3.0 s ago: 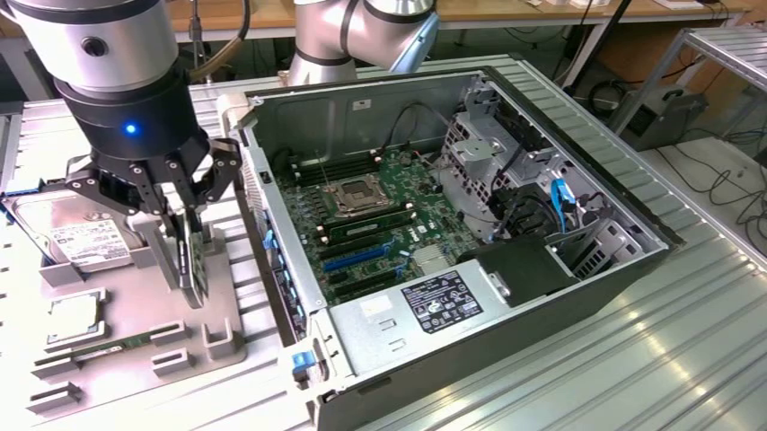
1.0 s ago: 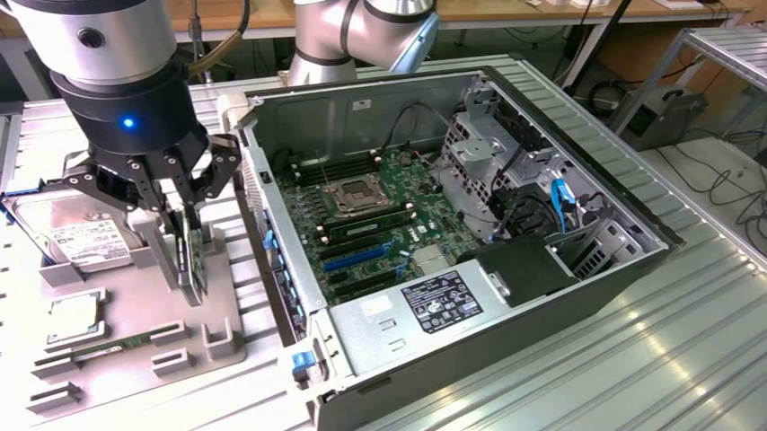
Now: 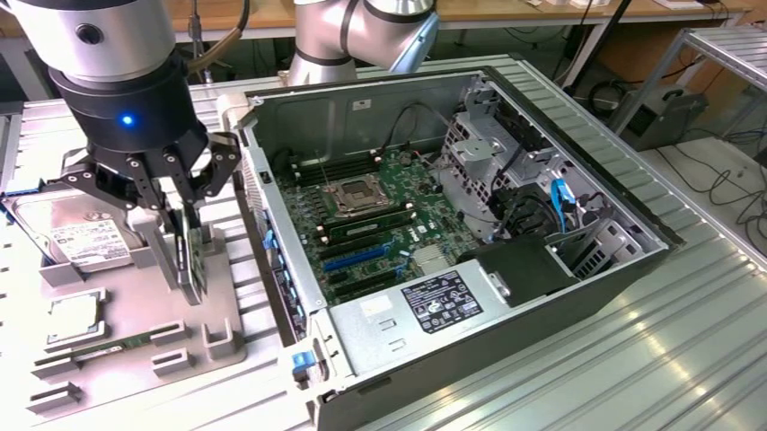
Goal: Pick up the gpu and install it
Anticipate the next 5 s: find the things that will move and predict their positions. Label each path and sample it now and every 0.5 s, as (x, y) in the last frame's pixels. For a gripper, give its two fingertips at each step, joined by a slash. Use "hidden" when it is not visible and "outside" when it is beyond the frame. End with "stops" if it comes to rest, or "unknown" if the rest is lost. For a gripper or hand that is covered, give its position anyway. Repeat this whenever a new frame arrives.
green graphics card: (187, 250) (187, 250) (187, 250) (187, 249) (186, 248) (184, 245) (182, 242) (180, 237) (178, 232) (176, 228) (175, 225)
gripper: (193, 222)/(175, 225) (193, 221)/(175, 224) (193, 220)/(175, 223) (192, 219)/(174, 223) (192, 219)/(174, 222) (192, 218)/(174, 221) (189, 210)/(171, 213) (187, 203)/(168, 207) (184, 195)/(165, 199) stops

